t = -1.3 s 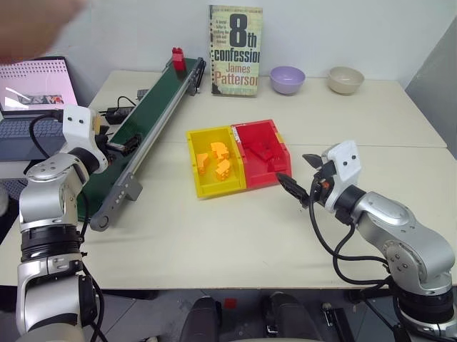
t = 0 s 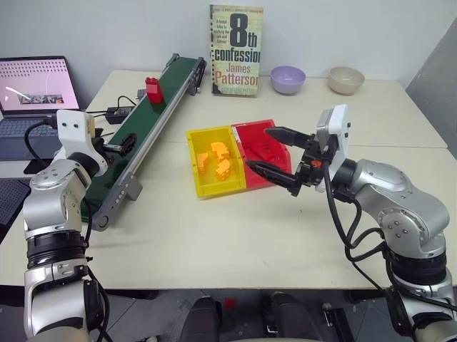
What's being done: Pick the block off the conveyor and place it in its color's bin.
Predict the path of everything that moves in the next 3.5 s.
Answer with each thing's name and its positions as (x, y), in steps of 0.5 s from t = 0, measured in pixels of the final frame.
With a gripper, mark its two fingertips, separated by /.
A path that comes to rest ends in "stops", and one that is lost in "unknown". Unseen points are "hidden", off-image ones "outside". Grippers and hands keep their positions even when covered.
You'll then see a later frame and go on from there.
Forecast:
red toy block: (154, 90) (140, 106) (126, 123) (111, 144) (127, 139) (198, 130) (256, 134) (250, 146)
left gripper: (134, 135)/(103, 129) (136, 135)/(105, 130) (137, 135)/(107, 130) (126, 138)/(105, 137) (144, 128)/(128, 128) (220, 125)/(208, 119) (273, 133)/(262, 122) (243, 147)/(231, 128)
right gripper: (246, 162)/(264, 130) (245, 165)/(264, 134) (243, 167)/(262, 135) (244, 165)/(262, 133) (251, 174)/(270, 143) (270, 176)/(295, 150) (287, 170)/(317, 151) (287, 176)/(316, 156)

